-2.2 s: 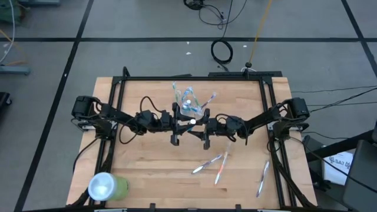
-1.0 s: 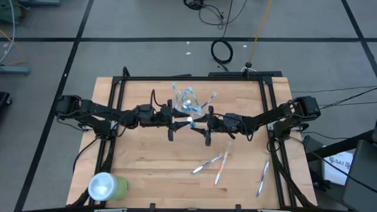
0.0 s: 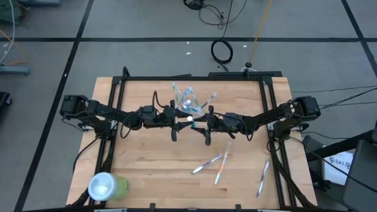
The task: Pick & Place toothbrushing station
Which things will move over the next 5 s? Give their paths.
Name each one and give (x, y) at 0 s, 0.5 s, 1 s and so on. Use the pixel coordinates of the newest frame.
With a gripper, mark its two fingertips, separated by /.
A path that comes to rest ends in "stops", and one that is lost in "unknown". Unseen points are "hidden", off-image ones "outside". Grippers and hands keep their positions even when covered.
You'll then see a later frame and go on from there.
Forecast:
teal toothpaste tube with white cap: (191, 122) (191, 122) (185, 112) (178, 106) (178, 106) (178, 106) (178, 106) (179, 106) (184, 108) (188, 108) (187, 107)
robot's left gripper: (193, 115)/(193, 122) (193, 117)/(193, 122) (185, 107)/(187, 111) (178, 99)/(180, 102) (177, 99)/(180, 103) (177, 99)/(180, 103) (177, 99)/(180, 103) (177, 99)/(180, 103) (185, 102)/(187, 106) (191, 103)/(192, 107) (190, 101)/(192, 104)
robot's right gripper: (191, 127)/(192, 121) (191, 128)/(192, 121) (193, 122)/(196, 113) (187, 116)/(189, 111) (189, 109)/(192, 102) (189, 106)/(193, 99) (190, 105)/(191, 103) (193, 102)/(193, 102) (197, 103)/(197, 103) (200, 103)/(200, 103) (200, 103)/(200, 103)

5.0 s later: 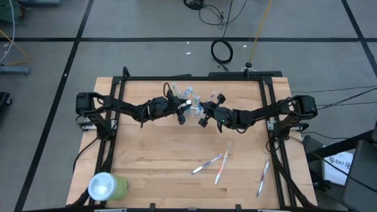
robot's left gripper: (190, 101)/(192, 104) (189, 100)/(191, 105) (188, 100)/(191, 104) (188, 100)/(191, 104) (188, 100)/(191, 104) (189, 99)/(191, 104) (189, 102)/(191, 106) (186, 105)/(188, 110) (196, 137)/(195, 143) (212, 149)/(212, 154) (213, 156)/(214, 161)
robot's right gripper: (200, 103)/(200, 103) (200, 103)/(200, 103) (200, 103)/(200, 103) (200, 103)/(200, 103) (199, 104)/(201, 101) (202, 101)/(206, 96) (200, 110)/(204, 104) (212, 137)/(213, 130) (221, 137)/(223, 132) (221, 137)/(223, 131) (220, 134)/(222, 129)

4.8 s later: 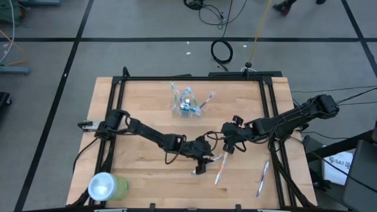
purple and white toothbrush: (207, 164) (207, 164) (207, 164) (207, 163) (204, 160) (203, 159) hidden hidden (175, 92) (173, 90) (172, 90)
robot's left gripper: (214, 155)/(214, 161) (212, 157)/(213, 162) (212, 157)/(213, 162) (212, 153)/(213, 158) (212, 157)/(212, 157) (206, 151)/(206, 151) (184, 121)/(184, 121) (173, 98)/(173, 98) (178, 87)/(178, 87) (172, 82)/(172, 82) (170, 85)/(170, 85)
robot's right gripper: (221, 137)/(223, 131) (220, 136)/(222, 130) (220, 136)/(222, 130) (219, 136)/(222, 130) (219, 136)/(221, 130) (219, 136)/(221, 130) (218, 136)/(221, 130) (218, 136)/(221, 130) (218, 136)/(220, 130) (216, 134)/(218, 128) (215, 130)/(217, 125)

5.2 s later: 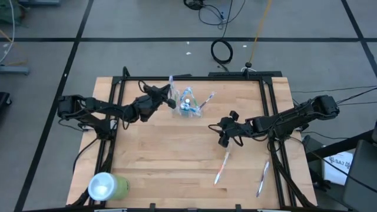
purple and white toothbrush: (172, 91) (177, 95) (180, 104) (182, 104) (183, 104) (188, 102) (194, 99) (199, 103) (203, 105) stops
robot's left gripper: (170, 85)/(170, 85) (175, 89)/(175, 89) (182, 100)/(182, 100) (184, 101)/(184, 101) (184, 102)/(184, 102) (183, 100)/(184, 101) stops
robot's right gripper: (215, 130)/(217, 124) (211, 128)/(214, 122) (201, 113)/(202, 107) (184, 111)/(185, 104) (180, 106)/(181, 102) (183, 102)/(183, 101) (194, 95)/(195, 95) (199, 100)/(199, 99) (201, 103)/(202, 102) (201, 103)/(204, 99) (219, 120)/(223, 115)

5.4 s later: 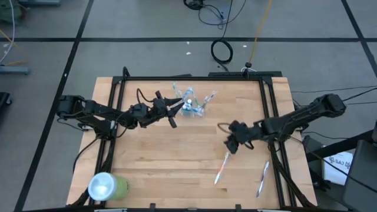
orange and white toothbrush: (223, 164) (223, 164) (223, 164) (221, 162) (217, 162) (215, 161) (213, 161) (213, 161) (213, 160) (213, 159) (212, 154)
robot's left gripper: (182, 99)/(184, 103) (182, 99)/(185, 103) (182, 99)/(185, 103) (182, 99)/(185, 103) (182, 99)/(185, 103) (189, 114)/(190, 119) (190, 139)/(192, 144) (209, 154)/(211, 160) (213, 159)/(215, 163) (214, 163)/(214, 163) (214, 160)/(214, 160)
robot's right gripper: (223, 141)/(226, 137) (228, 151)/(232, 148) (226, 148)/(230, 145) (224, 147)/(225, 147) (215, 146)/(215, 146) (213, 145)/(213, 145) (211, 145)/(211, 145) (210, 145)/(210, 145) (210, 145)/(210, 145) (210, 146)/(210, 145) (211, 140)/(212, 137)

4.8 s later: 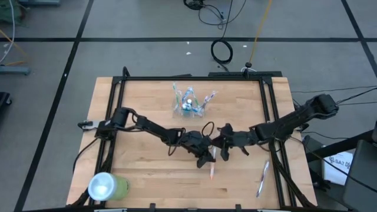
orange and white toothbrush: (213, 158) (207, 147) (199, 135) (191, 123) (193, 124) (193, 122) (193, 122) (194, 120) (200, 124) (192, 115) (185, 106)
robot's left gripper: (215, 162)/(215, 162) (209, 154)/(209, 154) (194, 128)/(194, 129) (195, 125)/(195, 125) (197, 126)/(197, 126) (197, 125)/(197, 126) (197, 125)/(197, 125) (197, 124)/(197, 126) (200, 127)/(200, 129) (200, 126)/(200, 127) (188, 107)/(188, 108)
robot's right gripper: (210, 143)/(210, 141) (217, 136)/(217, 132) (213, 133)/(213, 131) (193, 134)/(193, 134) (192, 134)/(192, 134) (192, 135)/(192, 135) (192, 135)/(192, 135) (192, 134)/(192, 134) (192, 133)/(192, 133) stops

